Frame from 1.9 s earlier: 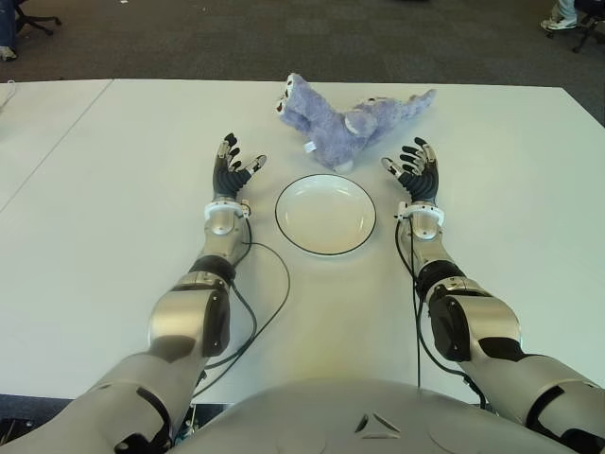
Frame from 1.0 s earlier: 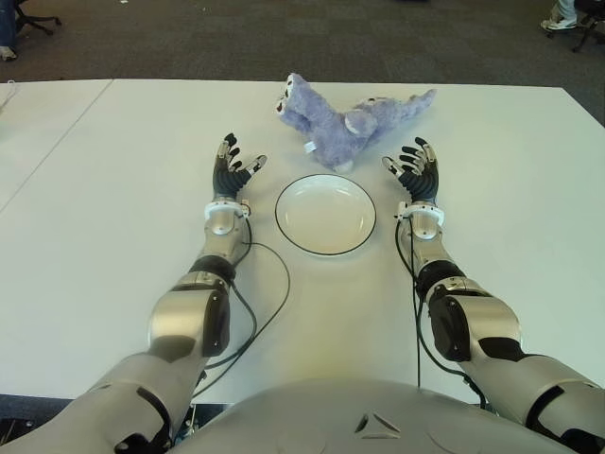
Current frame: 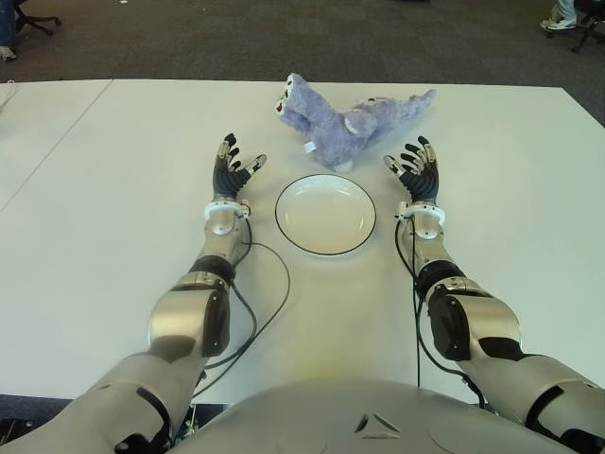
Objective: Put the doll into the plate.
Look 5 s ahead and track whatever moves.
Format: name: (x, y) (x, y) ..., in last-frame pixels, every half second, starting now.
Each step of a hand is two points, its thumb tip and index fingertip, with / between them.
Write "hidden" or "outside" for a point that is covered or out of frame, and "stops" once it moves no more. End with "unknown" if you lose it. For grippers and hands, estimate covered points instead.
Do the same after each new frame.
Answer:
right robot hand: (387, 158)/(420, 138) (387, 157)/(421, 137) (389, 154)/(423, 136) (393, 149)/(426, 131) (397, 144)/(431, 124) (401, 138)/(435, 118) (415, 120)/(448, 98) (421, 107)/(454, 83) (420, 100)/(454, 73) (418, 94)/(452, 64) (423, 95)/(448, 59)

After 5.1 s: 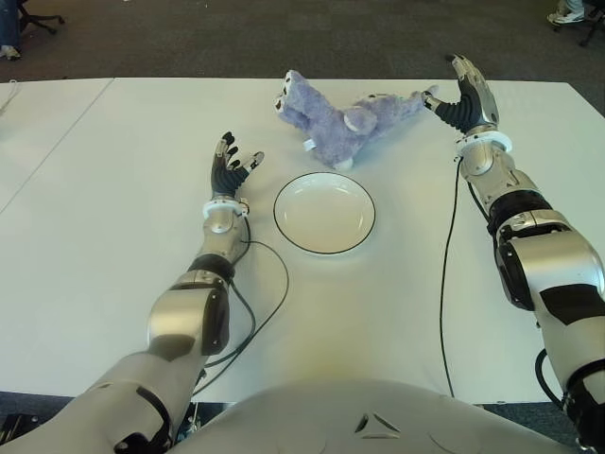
right robot hand: (424, 96)/(447, 58) (426, 96)/(444, 56) (424, 110)/(438, 73) (409, 118)/(418, 82) (377, 128)/(380, 93) (368, 131)/(369, 96) (359, 134)/(358, 99) (357, 135)/(355, 100) (352, 136)/(350, 101) (344, 131)/(342, 101) (344, 115)/(345, 102)

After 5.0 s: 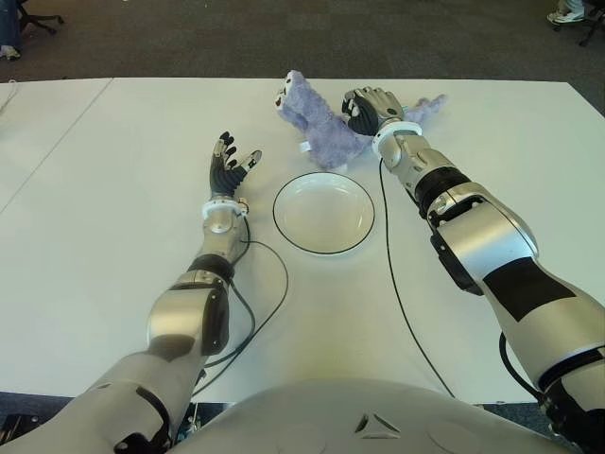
purple plush bunny: (345, 126) (348, 130) (349, 129) (349, 129) (352, 129) (353, 130) (353, 132) (353, 132) (356, 131) (360, 131) (363, 133)
right robot hand: (344, 115)/(345, 102) (344, 115)/(344, 102) (347, 109)/(346, 98) (349, 106)/(347, 96) (351, 105)/(349, 94) (356, 108)/(354, 97) (341, 128)/(349, 99) (337, 134)/(346, 109) (339, 139)/(350, 115) (342, 144)/(354, 118) (347, 149)/(358, 123)

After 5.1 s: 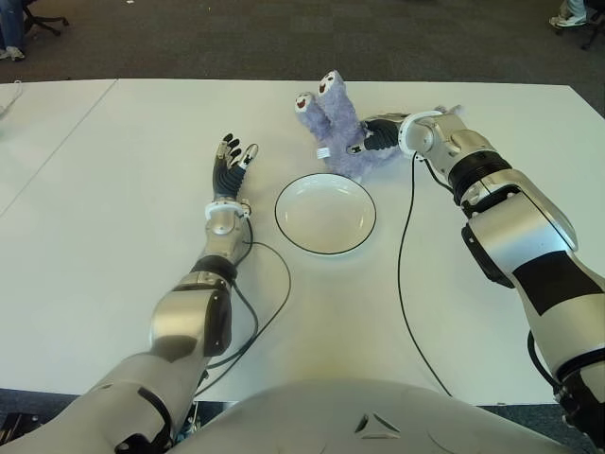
purple plush bunny: (363, 133) (362, 134) (367, 134) (376, 135) (383, 136) (389, 134) (394, 131) (398, 122) (402, 112) (402, 100) (388, 87)
right robot hand: (348, 150)/(359, 124) (350, 152)/(356, 123) (348, 150)/(359, 125) (349, 148)/(363, 126) (354, 144)/(370, 124) (359, 138)/(378, 119) (365, 133)/(387, 114) (369, 121)/(395, 102) (374, 108)/(402, 89) (375, 95)/(406, 75) (363, 85)/(395, 63)

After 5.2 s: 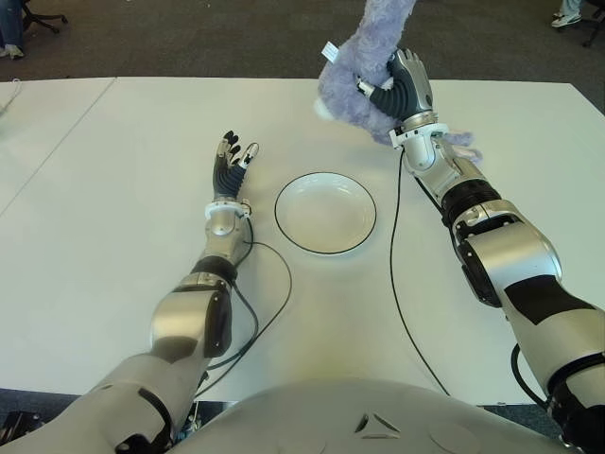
purple plush bunny: (382, 81) (356, 83) (338, 95) (328, 121) (323, 145) (329, 166) (336, 176) (339, 177) (339, 178) (333, 182) (325, 187)
right robot hand: (358, 81)/(390, 59) (335, 87)/(369, 58) (316, 102)/(347, 66) (307, 138)/(333, 96) (303, 168)/(324, 123) (307, 190)/(323, 147) (309, 201)/(325, 162) (303, 200)/(324, 164) (298, 203)/(322, 167) (300, 214)/(318, 170) (301, 219)/(313, 173)

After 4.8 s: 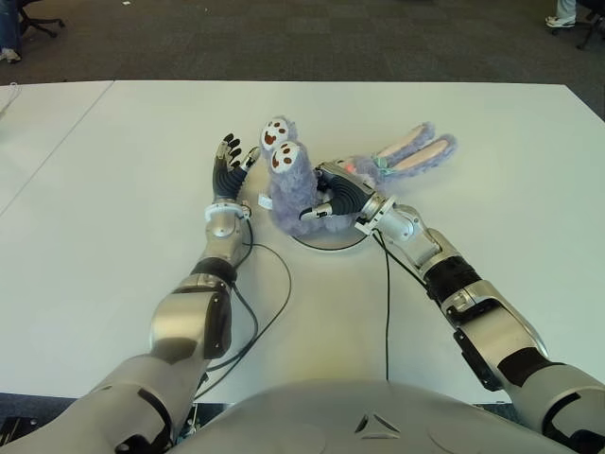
purple plush bunny: (328, 184) (321, 190) (318, 188) (315, 183) (314, 178) (317, 179) stops
right robot hand: (301, 216)/(315, 171) (302, 225)/(311, 175) (300, 214)/(306, 169) (304, 189)/(300, 142) (314, 157)/(305, 100) (337, 124)/(336, 60) (359, 92)/(367, 20) (386, 71)/(397, 7) (427, 49)/(442, 3) (485, 46)/(504, 21) (499, 61)/(522, 46)

